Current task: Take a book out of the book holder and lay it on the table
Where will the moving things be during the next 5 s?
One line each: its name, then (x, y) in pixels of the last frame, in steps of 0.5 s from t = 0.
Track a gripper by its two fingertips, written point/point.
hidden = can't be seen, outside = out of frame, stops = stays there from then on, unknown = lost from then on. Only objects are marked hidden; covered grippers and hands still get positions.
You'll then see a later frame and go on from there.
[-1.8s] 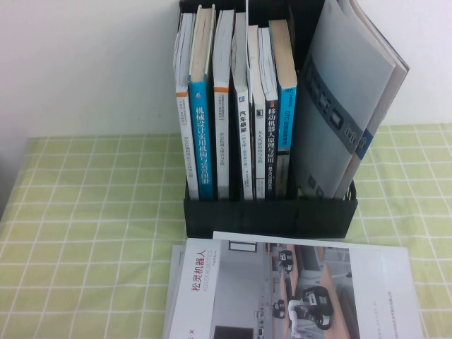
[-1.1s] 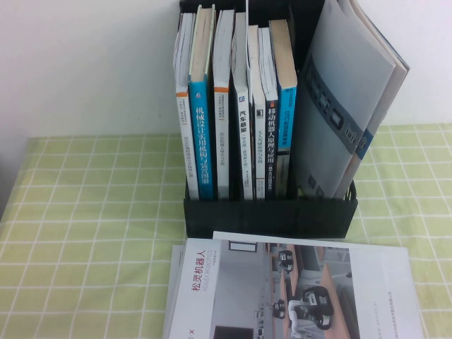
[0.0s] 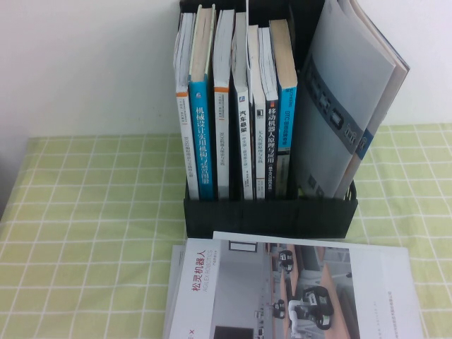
white brochure with grey stripe: (345, 99) (345, 99) (345, 99) (345, 99) (345, 99) (346, 98) (348, 96) (346, 93) (359, 67) (374, 45) (356, 125)
robot's left gripper: outside outside outside (117, 119)/(117, 119) (288, 73)/(288, 73) (337, 64)/(337, 64) (340, 64)/(340, 64) (339, 65)/(339, 65) (324, 70)/(325, 70) (295, 33)/(295, 33) (150, 57)/(150, 57)
robot's right gripper: outside outside outside outside (390, 112)/(393, 110) (370, 121)/(385, 113) (365, 105)/(380, 98) (342, 101)/(352, 97) (349, 53)/(350, 53) outside (400, 19)/(400, 17)

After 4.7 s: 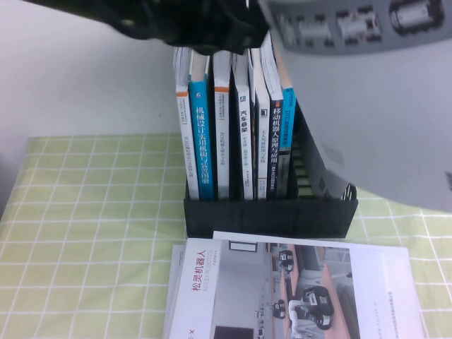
white brochure with grey stripe: (378, 49) (346, 184) (322, 257) (300, 279) (282, 297) stops
robot's left gripper: (258, 32)/(258, 32) (103, 143)/(103, 143) outside outside outside outside outside (7, 322)/(7, 322) (10, 321)/(10, 321) (12, 334)/(12, 334) outside
robot's right gripper: outside (356, 146)/(356, 144) (282, 214)/(282, 213) (216, 299)/(216, 298) outside/(242, 320) (275, 202)/(275, 200) outside outside outside stops

